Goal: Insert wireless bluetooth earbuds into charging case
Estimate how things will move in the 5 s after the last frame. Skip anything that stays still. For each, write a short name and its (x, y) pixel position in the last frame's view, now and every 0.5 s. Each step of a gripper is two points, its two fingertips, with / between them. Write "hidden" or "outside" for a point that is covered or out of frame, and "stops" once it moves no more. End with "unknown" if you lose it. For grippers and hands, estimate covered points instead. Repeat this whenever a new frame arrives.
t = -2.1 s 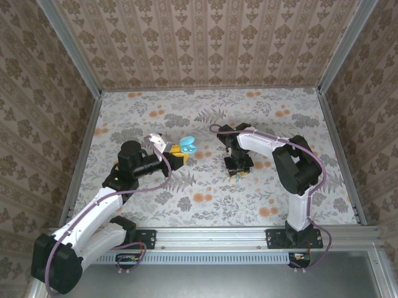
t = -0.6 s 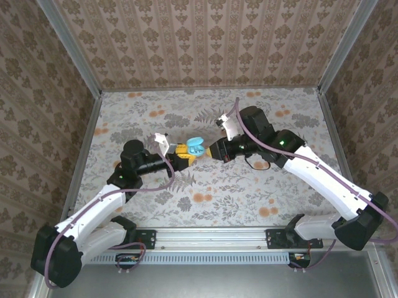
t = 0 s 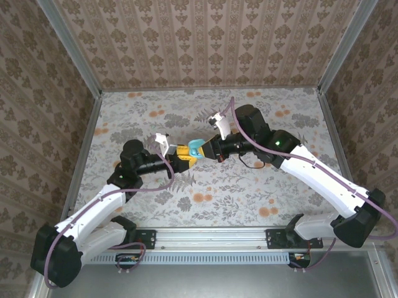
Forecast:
robot's right gripper: (199, 149)/(201, 148) (200, 151)/(201, 150) (200, 152)/(202, 151) (199, 155)/(202, 152) (199, 154)/(203, 151) (200, 152)/(206, 149) (204, 148)/(210, 145) (204, 145)/(210, 142) (198, 135)/(203, 133) (201, 145)/(206, 143) (206, 143)/(213, 144)

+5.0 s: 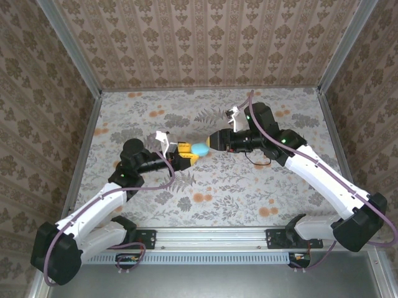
blue charging case: (200, 149) (199, 146) (198, 143) (196, 139) (196, 137) (197, 138) (198, 140) stops
robot's left gripper: (196, 149)/(197, 154) (195, 144)/(197, 149) (195, 142)/(197, 147) (182, 140)/(191, 153) (159, 144)/(173, 155) (156, 152)/(171, 161) (156, 149)/(171, 157) (155, 150)/(168, 153) (160, 146)/(173, 149) stops
robot's right gripper: (206, 143)/(213, 143) (199, 140)/(205, 144) (196, 139)/(199, 142) (194, 135)/(197, 137) (190, 131)/(193, 133) (189, 132)/(193, 135) (194, 134)/(201, 137) (220, 123)/(230, 126) (251, 133)/(263, 134) (253, 129)/(266, 128) (254, 131)/(263, 130)

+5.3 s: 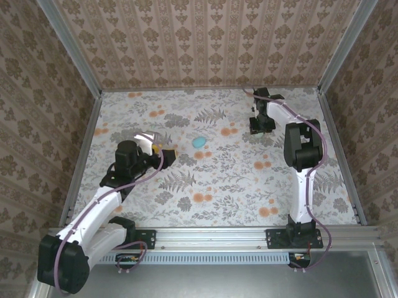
mint green charging case: (259, 132) hidden (222, 180) (222, 179) (222, 179) hidden hidden (211, 163) (213, 162) (213, 161) (211, 158)
robot's left gripper: (162, 145)/(175, 149) (162, 146)/(174, 149) (178, 158)/(189, 161) (202, 167)/(215, 169) (216, 177)/(228, 177) (220, 179)/(228, 180) (209, 174)/(216, 177) (208, 161)/(213, 166) (213, 162)/(217, 168) (213, 161)/(217, 167) (209, 158)/(215, 166)
robot's right gripper: (254, 132)/(261, 132) (240, 165)/(247, 165) (216, 177)/(228, 179) (241, 163)/(252, 168) (250, 168)/(260, 173) (252, 165)/(263, 171) (246, 161)/(255, 167) (227, 152)/(236, 156) (212, 159)/(221, 162) (211, 161)/(218, 164) (210, 160)/(213, 162)

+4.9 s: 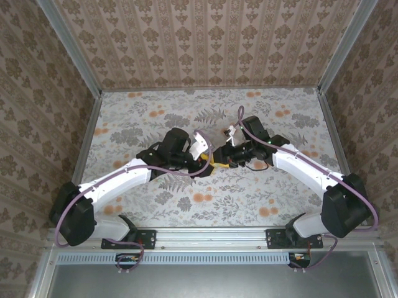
mint green charging case: (212, 160) (208, 150) (206, 143) (204, 142) (204, 141) (193, 141) (183, 140) (183, 144) (184, 144) (186, 146) (189, 151)
robot's left gripper: (211, 161)/(216, 167) (190, 146)/(200, 158) (194, 142)/(202, 153) (201, 141)/(206, 149) (203, 140)/(205, 145) (198, 140)/(201, 145) (180, 140)/(183, 145) (182, 144)/(184, 149) (181, 146)/(184, 150) (184, 146)/(186, 150) (187, 153)/(189, 158)
robot's right gripper: (210, 161)/(214, 163) (209, 147)/(212, 150) (209, 139)/(210, 143) (207, 138)/(209, 142) (206, 138)/(208, 142) (208, 137)/(213, 144) (200, 151)/(207, 151) (192, 151)/(200, 150) (190, 152)/(199, 152) (192, 150)/(200, 152) (200, 137)/(207, 139)

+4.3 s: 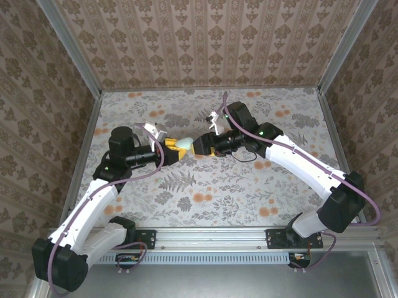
mint green charging case: (185, 144) (188, 149) (191, 154) (192, 156) stops
robot's left gripper: (183, 145)/(185, 150) (185, 149)/(188, 153) (189, 155)/(190, 159) (189, 157)/(190, 161) stops
robot's right gripper: (191, 151)/(199, 152) (197, 145)/(205, 148) (198, 150)/(204, 147) (196, 161)/(200, 153) (193, 159)/(198, 151) (193, 160)/(198, 152) (193, 160)/(198, 154) (198, 146)/(204, 144) (195, 153)/(201, 148) (192, 159)/(197, 153) (191, 163)/(195, 157)

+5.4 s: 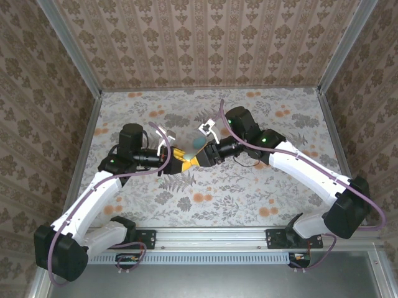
robot's right gripper: (192, 161)/(195, 157) (190, 157)/(194, 156) (190, 153)/(195, 153) (192, 146)/(199, 147) (194, 146)/(200, 147) (197, 144)/(205, 145) (190, 158)/(198, 153) (190, 163)/(195, 155) (186, 165)/(193, 156) (188, 153)/(197, 145) (191, 148)/(201, 142)

